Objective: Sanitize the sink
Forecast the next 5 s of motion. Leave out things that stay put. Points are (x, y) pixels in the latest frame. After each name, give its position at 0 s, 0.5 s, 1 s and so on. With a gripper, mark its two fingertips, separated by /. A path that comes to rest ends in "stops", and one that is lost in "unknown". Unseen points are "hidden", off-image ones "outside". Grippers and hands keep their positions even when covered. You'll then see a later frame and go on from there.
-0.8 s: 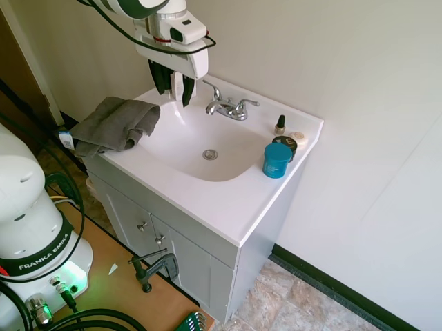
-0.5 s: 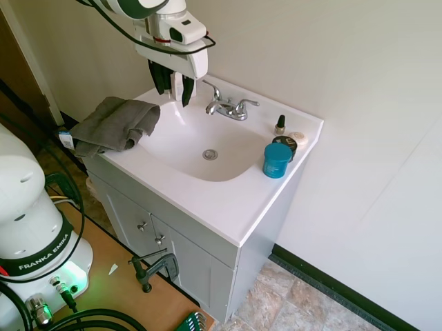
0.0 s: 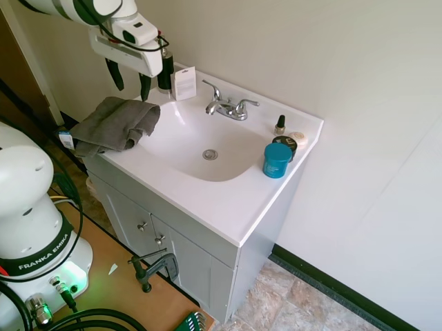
gray towel with tag: (114, 126) (113, 127) (115, 128) (118, 129) (126, 129) (145, 134) (165, 144) (184, 157) (203, 164) (216, 164) (220, 163)
gripper: (144, 98)/(122, 88) (121, 114)/(101, 103) (126, 125)/(108, 116) (126, 126)/(110, 117) (133, 125)/(125, 119) (153, 135)/(151, 130) (165, 150)/(162, 147) (188, 164)/(183, 161) (209, 170)/(205, 168) (223, 170)/(218, 168) (227, 169)/(222, 167)

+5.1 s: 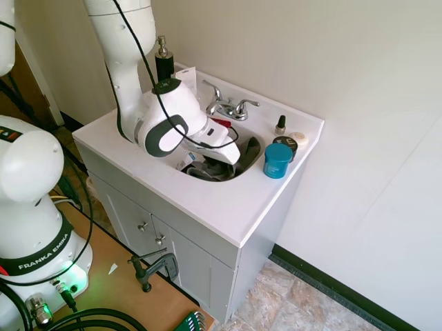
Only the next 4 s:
gray towel with tag: (220, 163) (211, 163) (197, 157) (183, 150) (167, 142) (138, 129) (130, 129) (122, 128) (115, 128)
gripper: (226, 169)/(221, 167) (213, 168)/(209, 166) (191, 160)/(187, 158) (176, 153)/(172, 149) (165, 143)/(162, 140) (144, 129)/(140, 125) (131, 116)/(126, 113) (118, 107)/(112, 104) (123, 99)/(109, 92)

